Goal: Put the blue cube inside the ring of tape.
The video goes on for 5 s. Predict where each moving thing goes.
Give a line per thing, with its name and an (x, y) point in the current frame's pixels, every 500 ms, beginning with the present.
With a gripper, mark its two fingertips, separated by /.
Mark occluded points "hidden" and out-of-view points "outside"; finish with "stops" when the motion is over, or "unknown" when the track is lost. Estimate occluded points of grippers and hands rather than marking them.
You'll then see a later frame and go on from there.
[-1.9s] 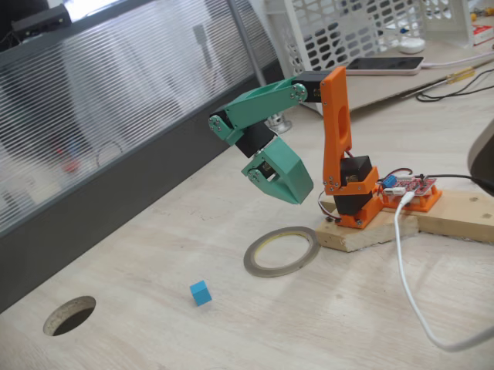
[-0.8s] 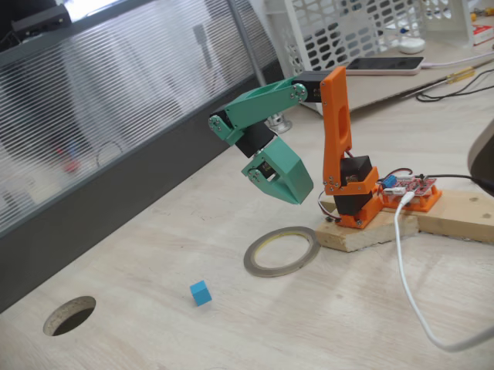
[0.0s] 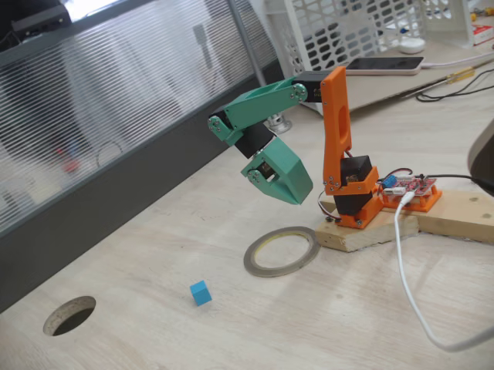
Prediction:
green gripper: (297, 204)/(301, 203) (268, 212)/(271, 212) (239, 220)/(242, 220) (201, 238)/(204, 237) (199, 254)/(202, 253) (199, 270)/(202, 269) (199, 276)/(202, 275) (182, 286)/(207, 276) (173, 291)/(225, 273) (172, 293)/(228, 273) (175, 299)/(226, 280)

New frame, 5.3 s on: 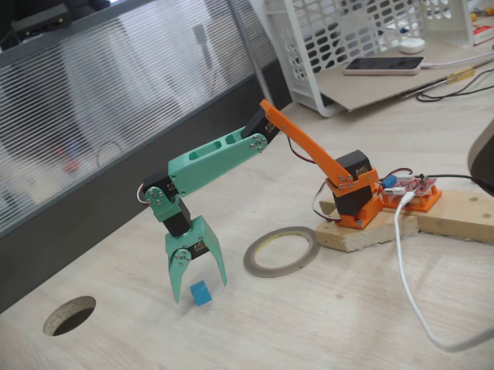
blue cube: (201, 293) (204, 292) (205, 291) (205, 291) (205, 291) (205, 291) (205, 291) (205, 291) (205, 291) (205, 291) (216, 287)
green gripper: (178, 303)/(225, 285) (191, 295)/(219, 282) (190, 291)/(215, 280) (201, 286)/(214, 280) (207, 284)/(211, 282) (206, 284)/(209, 282) (203, 286)/(210, 282) (191, 296)/(219, 283) (190, 302)/(228, 286) (194, 302)/(230, 287) (208, 298)/(229, 288)

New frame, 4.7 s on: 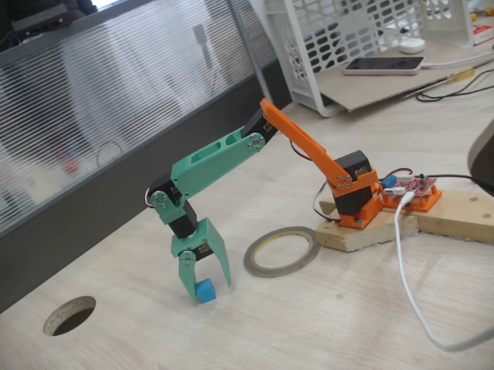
blue cube: (205, 291) (219, 286) (215, 280) (212, 246) (230, 232) (261, 225) (276, 227) (273, 232) stops
green gripper: (195, 302)/(230, 287) (212, 297)/(229, 289) (208, 290)/(225, 283) (204, 254)/(222, 250) (221, 238)/(239, 234) (252, 232)/(270, 228) (267, 233)/(284, 230) (265, 240)/(282, 236) stops

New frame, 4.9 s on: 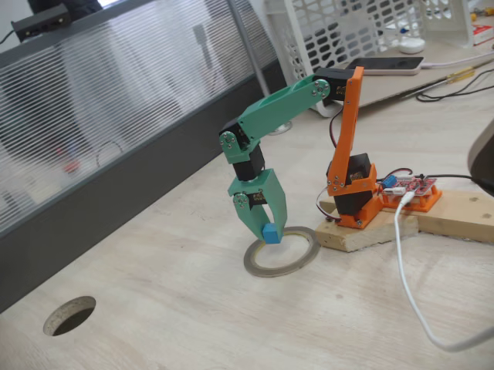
blue cube: (272, 234) (272, 234) (269, 236) (267, 248) (266, 254) stops
green gripper: (264, 241)/(281, 237) (264, 241)/(281, 237) (259, 242)/(278, 239) (249, 244)/(281, 240) (240, 237)/(274, 234) (231, 224)/(258, 223) (242, 212)/(257, 213) (282, 203)/(285, 203) (301, 203)/(305, 203) (311, 206)/(315, 205) (311, 206)/(315, 205)

